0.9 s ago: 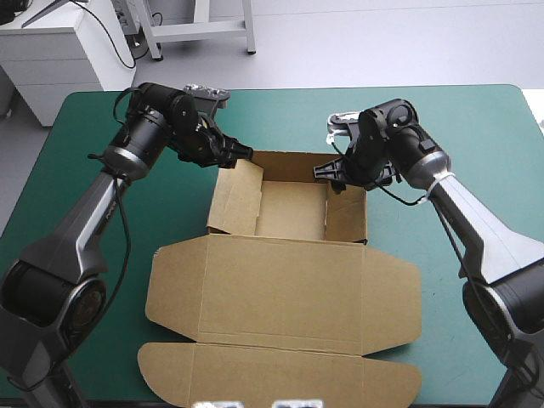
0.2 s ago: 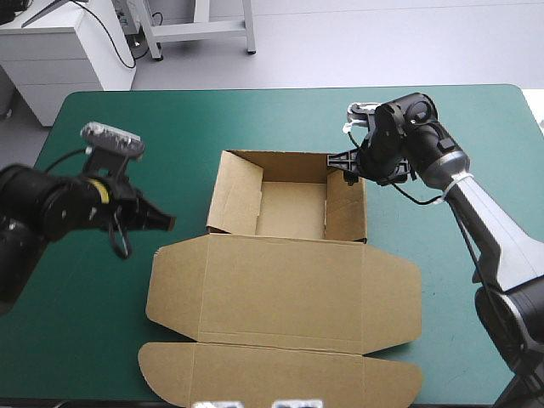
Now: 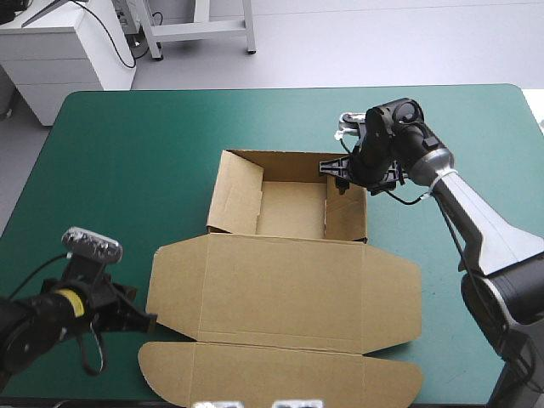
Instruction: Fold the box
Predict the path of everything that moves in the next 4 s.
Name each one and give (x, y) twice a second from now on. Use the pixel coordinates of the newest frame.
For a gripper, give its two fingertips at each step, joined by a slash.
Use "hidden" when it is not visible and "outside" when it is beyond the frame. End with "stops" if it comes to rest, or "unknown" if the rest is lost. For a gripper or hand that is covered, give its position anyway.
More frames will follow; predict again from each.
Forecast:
brown cardboard box: (284, 285) (288, 285) (360, 249) (471, 249) (467, 246) stops
left gripper: (136, 290)/(111, 285) (131, 347)/(111, 348) stops
right gripper: (342, 193)/(376, 192) (358, 201)/(366, 199) (436, 170)/(445, 169) outside outside outside (513, 274)/(541, 281) (497, 306)/(525, 311) (480, 337)/(510, 342)

